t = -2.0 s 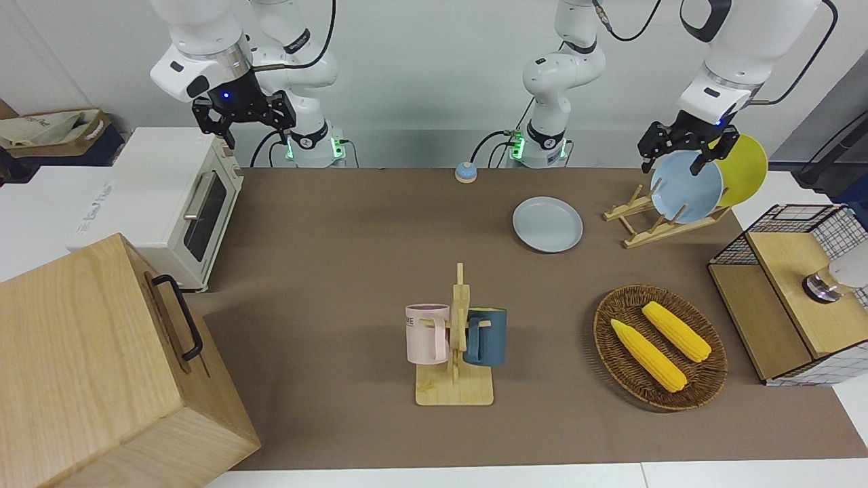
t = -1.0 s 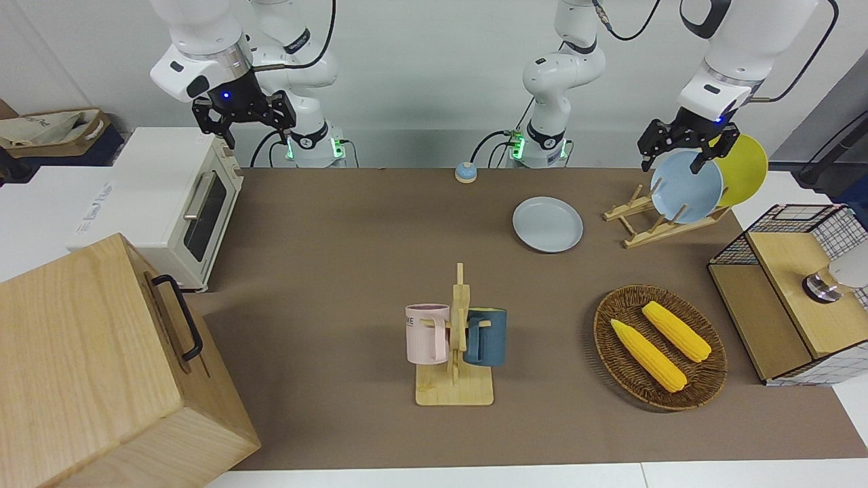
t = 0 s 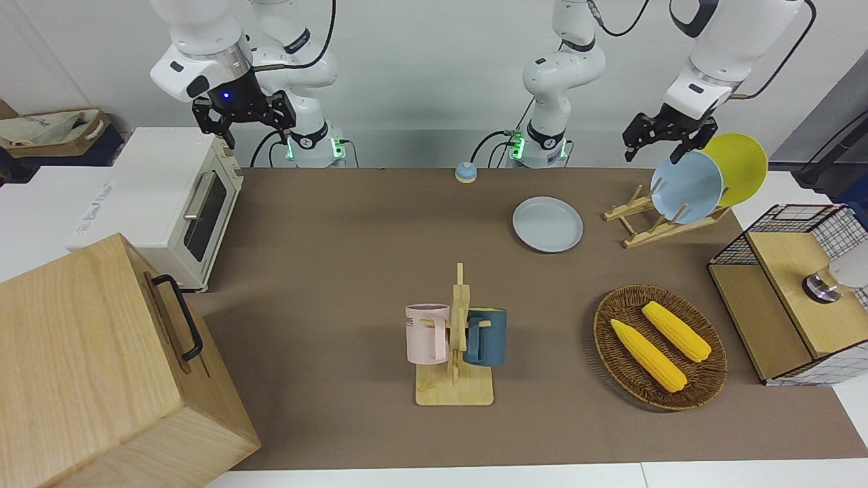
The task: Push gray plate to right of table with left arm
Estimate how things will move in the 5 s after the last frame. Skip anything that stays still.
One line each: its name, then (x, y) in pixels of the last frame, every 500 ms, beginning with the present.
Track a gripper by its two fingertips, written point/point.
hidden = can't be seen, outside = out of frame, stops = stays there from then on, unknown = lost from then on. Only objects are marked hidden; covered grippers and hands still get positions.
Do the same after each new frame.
gray plate: (548, 224) (548, 224) (548, 224) (548, 224) (548, 224) (548, 224) (548, 224) (549, 220) (549, 221) (525, 226) (499, 229)
robot's left gripper: (629, 159)/(672, 160) (608, 171)/(647, 171) (595, 185)/(631, 184) (583, 200)/(616, 199) (577, 205)/(609, 204) (570, 214)/(601, 213) (569, 218)/(598, 217) (580, 220)/(581, 220) (580, 220)/(580, 220) (555, 225)/(555, 225) (532, 228)/(532, 228)

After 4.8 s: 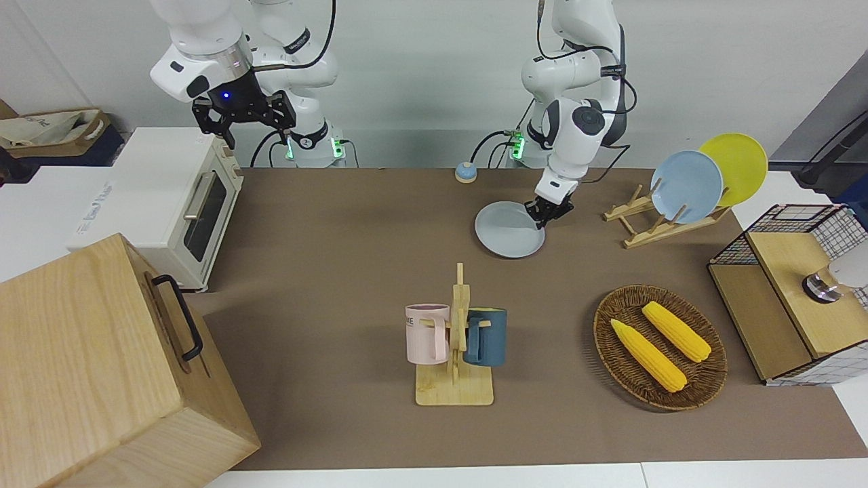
gray plate: (510, 229) (484, 230) (458, 230) (432, 232) (409, 236) (388, 238) (373, 242) stops
robot's left gripper: (541, 227)/(542, 227) (512, 228)/(512, 228) (483, 226)/(484, 226) (464, 226)/(464, 225) (440, 228)/(440, 228) (420, 228)/(420, 228) (403, 233)/(403, 233) (402, 235)/(405, 234) (390, 240)/(419, 230) (401, 241)/(432, 231) (425, 229)/(458, 220)

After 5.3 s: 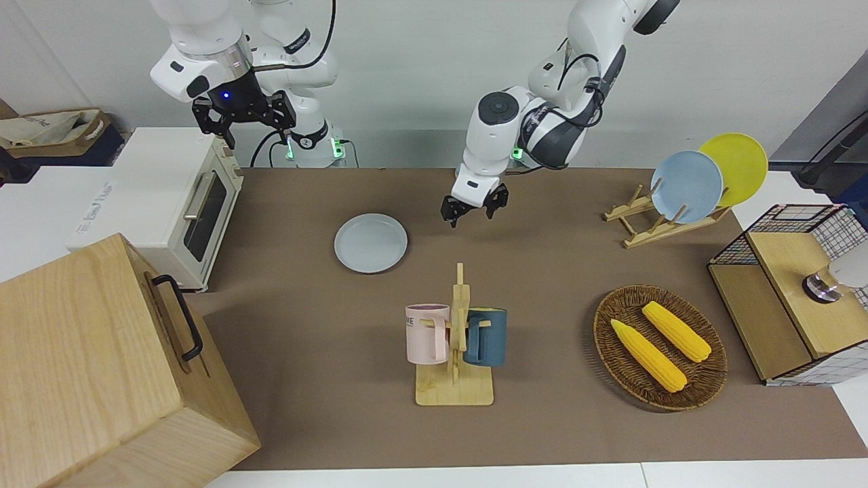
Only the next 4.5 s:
robot's left gripper: (454, 224)/(487, 216) (456, 222)/(490, 214) (469, 227)/(504, 217) (496, 229)/(530, 217) (537, 234)/(573, 221) (596, 223)/(635, 213) (662, 198)/(702, 192) (687, 181)/(727, 179) (670, 177)/(712, 179) (666, 176)/(710, 179)

